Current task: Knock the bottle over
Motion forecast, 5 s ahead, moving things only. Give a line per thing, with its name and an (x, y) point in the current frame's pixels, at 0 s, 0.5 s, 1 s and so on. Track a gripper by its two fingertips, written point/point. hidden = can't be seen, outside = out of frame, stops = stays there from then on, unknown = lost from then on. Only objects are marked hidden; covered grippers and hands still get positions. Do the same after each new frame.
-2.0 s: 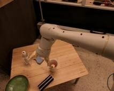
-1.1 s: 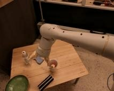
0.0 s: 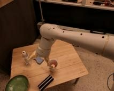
robot's right gripper: (46, 65)/(29, 63) (45, 64)/(30, 62) (36, 50)/(32, 49) (22, 41)/(21, 41) (13, 41)/(12, 41) (17, 46)/(16, 46) (21, 44)/(20, 44) (14, 50)/(12, 50) (11, 53)/(10, 53) stops

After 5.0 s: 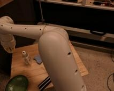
small clear bottle with white cap: (26, 58) (26, 58) (26, 58) (26, 58) (26, 58) (26, 58) (26, 58) (26, 58) (26, 58) (26, 58) (28, 61)
robot's right gripper: (10, 53)/(9, 53) (11, 53)/(9, 53) (11, 53)/(9, 53) (11, 53)/(9, 53) (21, 48)/(20, 48) (35, 47)/(34, 47) (38, 47)/(37, 47) (29, 45)/(28, 45) (22, 46)/(21, 46) (23, 50)/(23, 50) (26, 55)/(25, 55)

